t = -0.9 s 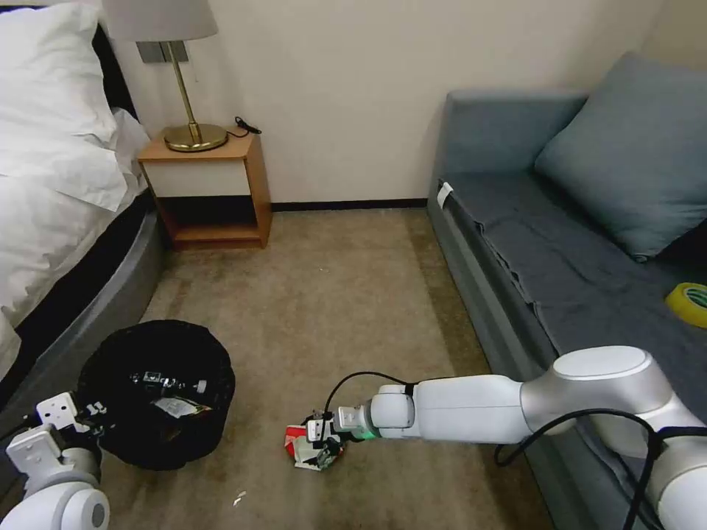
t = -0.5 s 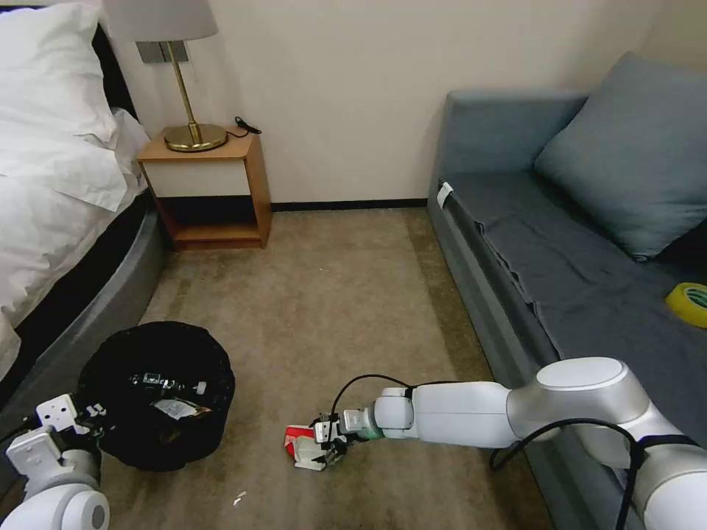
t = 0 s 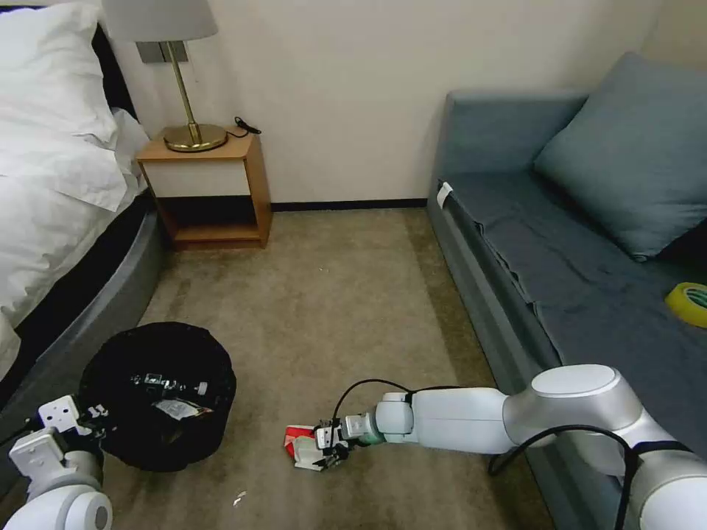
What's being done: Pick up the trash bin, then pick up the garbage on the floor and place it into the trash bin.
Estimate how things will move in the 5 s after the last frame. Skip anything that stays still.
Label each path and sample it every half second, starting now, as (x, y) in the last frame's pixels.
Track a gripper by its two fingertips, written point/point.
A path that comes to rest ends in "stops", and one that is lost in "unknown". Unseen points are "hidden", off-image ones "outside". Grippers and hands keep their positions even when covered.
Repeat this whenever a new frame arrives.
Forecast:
trash bin with black liner: (158, 397) (157, 399) (159, 398) (160, 397) (167, 393) (176, 393) (186, 395) (196, 396) (201, 401) (207, 406) (207, 406)
crumpled red and white wrapper: (312, 447) (309, 448) (306, 435) (296, 373) (201, 352) (171, 360) (184, 389) (198, 417) (202, 420) stops
robot's left gripper: (92, 401)/(93, 400) (92, 402)/(93, 402) (94, 402)/(95, 401) (97, 400)/(98, 399) (104, 397)/(106, 396) (108, 393)/(109, 393) (109, 393)/(110, 393) (135, 412)/(136, 412) (148, 430)/(149, 429) (139, 418)/(155, 405) (107, 353)/(160, 345)
robot's right gripper: (313, 433)/(317, 463) (310, 445)/(312, 457) (310, 448)/(310, 448) (310, 346)/(310, 346) (185, 323)/(185, 324) (181, 362)/(181, 362) (187, 347)/(176, 371) (213, 287)/(182, 339) (275, 275)/(243, 322) (304, 262)/(270, 304) (384, 227)/(338, 255)

